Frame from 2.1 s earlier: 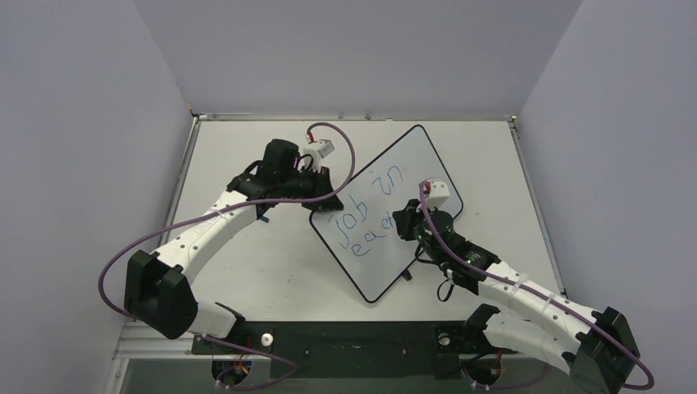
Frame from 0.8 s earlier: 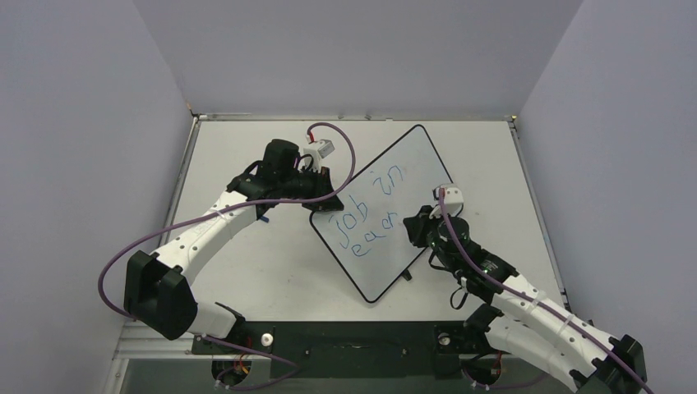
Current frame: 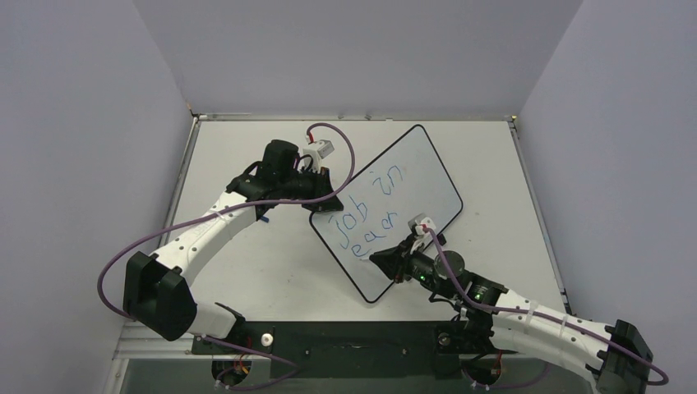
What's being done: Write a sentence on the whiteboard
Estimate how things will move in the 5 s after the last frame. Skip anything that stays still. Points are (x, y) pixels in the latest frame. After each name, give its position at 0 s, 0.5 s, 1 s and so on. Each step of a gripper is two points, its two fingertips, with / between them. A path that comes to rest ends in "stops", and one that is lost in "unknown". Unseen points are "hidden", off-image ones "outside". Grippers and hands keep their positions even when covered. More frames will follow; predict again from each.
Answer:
white marker pen: (372, 259) (371, 259) (370, 260) (371, 260) (372, 271) (373, 271) (371, 263) (373, 254) (380, 255) (383, 254) (390, 249)
robot's right gripper: (371, 256)/(373, 254) (367, 259)/(369, 258) (368, 257)/(370, 256) (371, 258)/(373, 257) (373, 268)/(375, 267) (374, 268)/(376, 267) (370, 261)/(372, 260) (374, 251)/(377, 250) (382, 253)/(384, 253) (380, 250)/(383, 250) (391, 239)/(394, 238)

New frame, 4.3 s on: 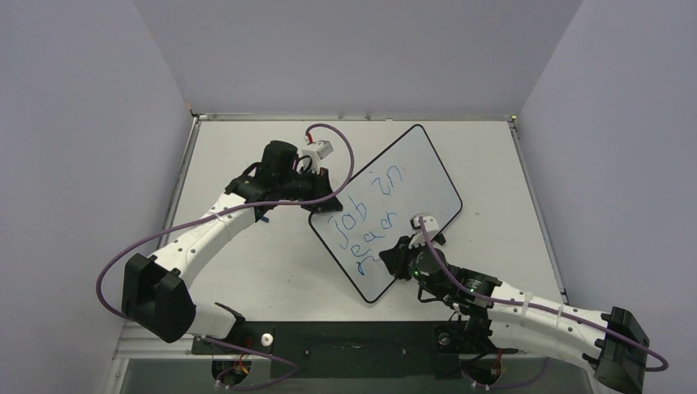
white marker pen: (381, 256) (388, 251) (393, 246) (391, 247) (397, 241) (401, 237) (397, 237) (396, 240) (397, 243) (396, 238) (394, 233)
robot's right gripper: (381, 253)/(384, 252) (386, 242)/(388, 241) (392, 244)/(395, 244) (391, 244)/(394, 244) (404, 235)/(407, 235) (401, 234)/(404, 234) (396, 234)/(399, 233) (395, 238)/(398, 238) (397, 241)/(400, 241) (402, 237)/(405, 237) (393, 230)/(396, 229)

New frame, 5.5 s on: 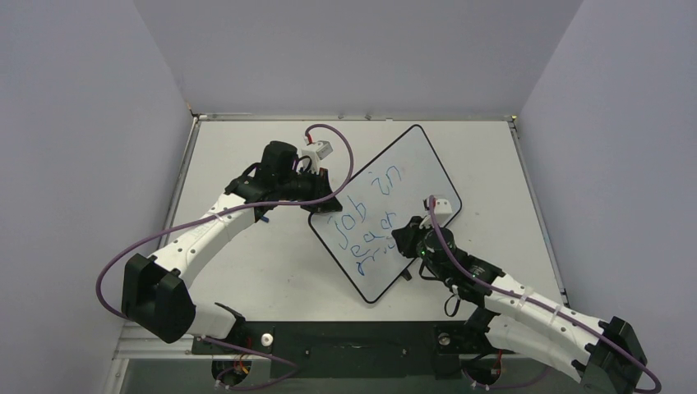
white marker pen: (394, 234) (397, 242) (397, 236) (397, 235) (398, 233) (401, 237) (402, 239) (399, 235) (396, 231) (405, 223) (415, 222)
robot's right gripper: (393, 232)/(396, 232) (397, 239)/(400, 239) (397, 235)/(400, 234) (395, 234)/(398, 233) (398, 231)/(401, 230) (402, 235)/(405, 235) (403, 238)/(406, 238) (400, 233)/(403, 233) (395, 228)/(398, 228) (404, 220)/(407, 220) (419, 222)/(421, 223)

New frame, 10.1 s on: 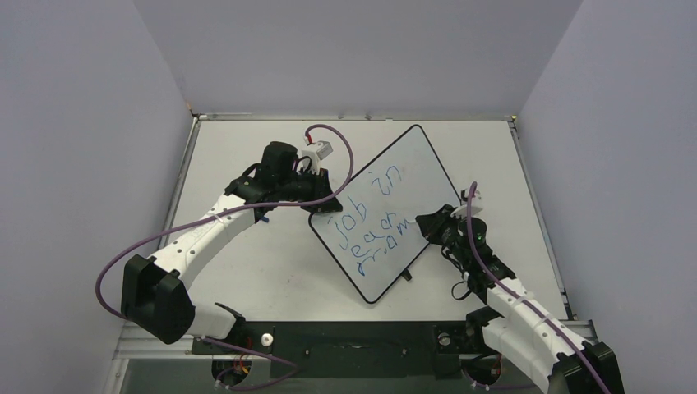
white marker pen: (417, 220) (420, 224) (422, 224) (422, 218) (421, 211) (419, 212) (421, 217) (427, 214) (428, 198) (427, 198) (428, 205)
robot's right gripper: (418, 217)/(421, 218) (421, 222)/(423, 223) (422, 219)/(424, 220) (422, 215)/(424, 216) (423, 209)/(426, 209) (418, 207)/(420, 208) (421, 215)/(423, 215) (429, 216)/(432, 217) (429, 192)/(431, 193) (426, 196)/(429, 197) (429, 203)/(431, 204)

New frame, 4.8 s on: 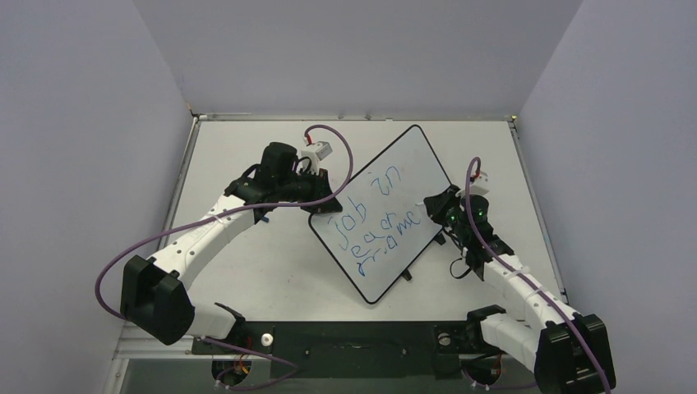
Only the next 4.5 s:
robot's right gripper: (426, 200)/(429, 200) (431, 207)/(434, 208) (431, 207)/(434, 208) (428, 195)/(430, 196) (431, 194)/(433, 195) (436, 203)/(438, 204) (440, 205)/(443, 206) (433, 202)/(436, 203) (437, 195)/(440, 196) (437, 193)/(439, 195)

